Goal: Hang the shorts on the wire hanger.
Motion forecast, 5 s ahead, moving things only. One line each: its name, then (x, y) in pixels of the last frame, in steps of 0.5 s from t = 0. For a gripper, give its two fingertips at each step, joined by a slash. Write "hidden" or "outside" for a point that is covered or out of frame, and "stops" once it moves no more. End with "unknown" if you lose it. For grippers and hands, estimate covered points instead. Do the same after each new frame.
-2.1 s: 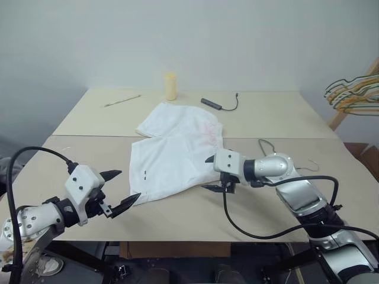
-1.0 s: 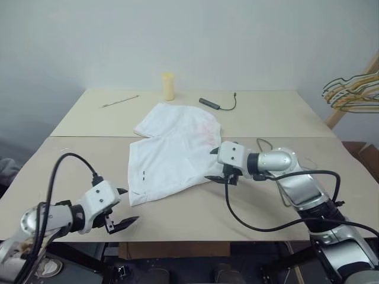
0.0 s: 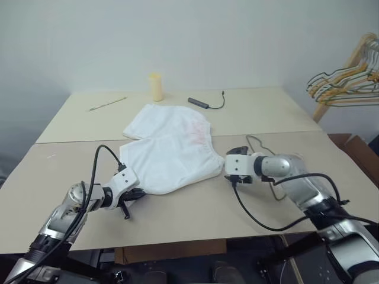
white shorts: (168, 151) (166, 152) (163, 159) (159, 175) (154, 189) (148, 190) stops
green wire hanger: (272, 164) (269, 162) (268, 162) (267, 162) (264, 161) (257, 158) (252, 154) (244, 139) (203, 105) (199, 107) (193, 113)
left gripper: (144, 191)/(146, 193) (141, 192)/(144, 195) (137, 195)/(140, 203) (128, 197)/(133, 219) (126, 195)/(132, 228) (144, 179)/(150, 211) (150, 174)/(157, 204) (162, 142)/(174, 159) (189, 104)/(192, 105) (180, 103)/(183, 104) (173, 105)/(176, 106)
right gripper: (226, 153)/(224, 176) (219, 160)/(218, 171) (220, 163)/(218, 170) (227, 157)/(223, 173) (235, 153)/(230, 173) (245, 158)/(241, 165) (245, 165)/(244, 168) (239, 157)/(238, 161) (211, 133)/(211, 135) (209, 135)/(209, 138) (209, 135)/(205, 143)

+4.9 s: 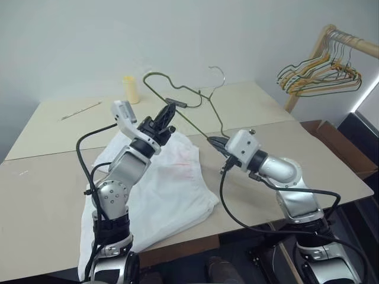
green wire hanger: (195, 109) (184, 114) (172, 102) (172, 101) (176, 105) (175, 107) (174, 107) (176, 104) (177, 103) (194, 120) (225, 150)
left gripper: (173, 103)/(176, 104) (165, 105)/(167, 106) (142, 91)/(145, 93) (139, 89)/(142, 91) (145, 92)/(147, 95) (145, 93)/(147, 96) (144, 93)/(146, 96) (146, 90)/(148, 92) (147, 92)/(149, 95) (145, 128)/(151, 139) (144, 169)/(153, 191)
right gripper: (207, 138)/(207, 140) (210, 139)/(202, 155) (208, 160)/(206, 172) (199, 165)/(200, 175) (195, 164)/(194, 170) (195, 163)/(195, 172) (197, 163)/(197, 173) (190, 168)/(190, 175) (187, 172)/(187, 174) (205, 177)/(205, 179) (238, 193)/(238, 195)

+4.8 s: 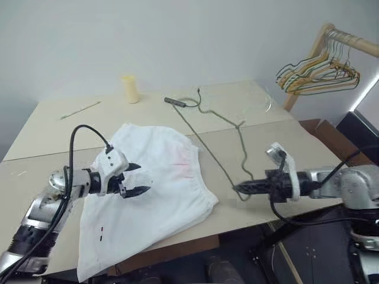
white shorts: (147, 192) (147, 192) (147, 192) (148, 192) (150, 192) (150, 192) (150, 190) (153, 182) (146, 187) (140, 192) (139, 193)
green wire hanger: (220, 141) (233, 164) (238, 178) (233, 175) (227, 170) (219, 168) (210, 162) (206, 143) (189, 146) (173, 152) (167, 153)
left gripper: (142, 167)/(151, 188) (147, 172)/(155, 195) (149, 175)/(157, 199) (148, 176)/(156, 199) (148, 179)/(155, 202) (148, 181)/(156, 204) (149, 179)/(157, 201) (150, 160)/(160, 183) (139, 108)/(149, 137) (135, 104)/(138, 133) (139, 130)/(136, 152)
right gripper: (233, 188)/(233, 189) (246, 202)/(246, 204) (252, 210)/(252, 211) (250, 206)/(250, 207) (246, 200)/(247, 201) (239, 197)/(239, 199) (230, 191)/(230, 192) (220, 176)/(221, 178) (213, 172)/(213, 174) (206, 172)/(206, 173) (201, 171)/(201, 173)

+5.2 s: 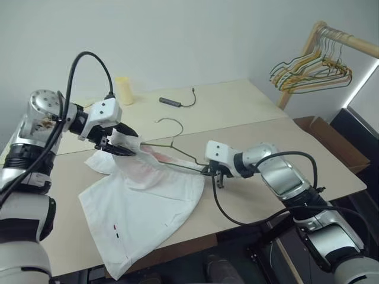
white shorts: (139, 193) (139, 194) (138, 193) (137, 190) (144, 187) (150, 185) (160, 183) (169, 178) (171, 176) (173, 177) (174, 177)
green wire hanger: (165, 153) (164, 152) (161, 145) (159, 136) (158, 134) (157, 132) (157, 136) (163, 137) (166, 136) (169, 136) (171, 135)
left gripper: (139, 136)/(136, 154) (138, 147)/(140, 152) (135, 143)/(138, 145) (132, 134)/(135, 135) (131, 134)/(133, 135) (129, 134)/(131, 135) (128, 139)/(130, 140) (132, 138)/(135, 140) (136, 136)/(138, 138) (139, 137)/(141, 138) (141, 137)/(144, 138)
right gripper: (201, 172)/(201, 173) (201, 169)/(201, 171) (209, 166)/(204, 172) (219, 163)/(209, 174) (215, 159)/(209, 167) (211, 156)/(209, 160) (213, 150)/(213, 151) (212, 134)/(212, 136) (199, 129)/(198, 134) (199, 131)/(197, 143) (204, 136)/(198, 151)

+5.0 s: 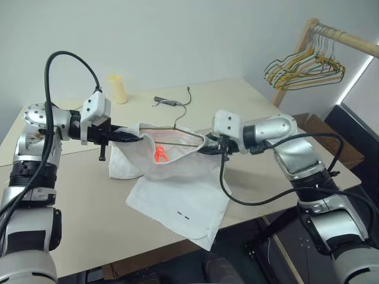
white shorts: (174, 177) (175, 177) (192, 167) (237, 159) (296, 142) (326, 141) (329, 145) (329, 146) (332, 147) (329, 147) (345, 169)
green wire hanger: (171, 135) (172, 133) (219, 118) (286, 124) (343, 105) hidden hidden hidden hidden hidden hidden
left gripper: (141, 137)/(144, 138) (134, 122)/(143, 139) (131, 89)/(145, 111) (152, 98)/(164, 119) (154, 98)/(167, 121) (154, 98)/(168, 121) (155, 98)/(168, 124) (157, 101)/(168, 127) (156, 99)/(168, 126) (145, 116)/(158, 138) (130, 159)/(147, 176)
right gripper: (204, 136)/(198, 151) (203, 147)/(201, 150) (235, 141)/(234, 143) (271, 140)/(271, 143) (313, 119)/(312, 121) (347, 104)/(346, 106) (346, 107)/(345, 109) (352, 107)/(349, 116) (364, 84)/(346, 95) (308, 73)/(278, 65) (209, 137)/(202, 160)

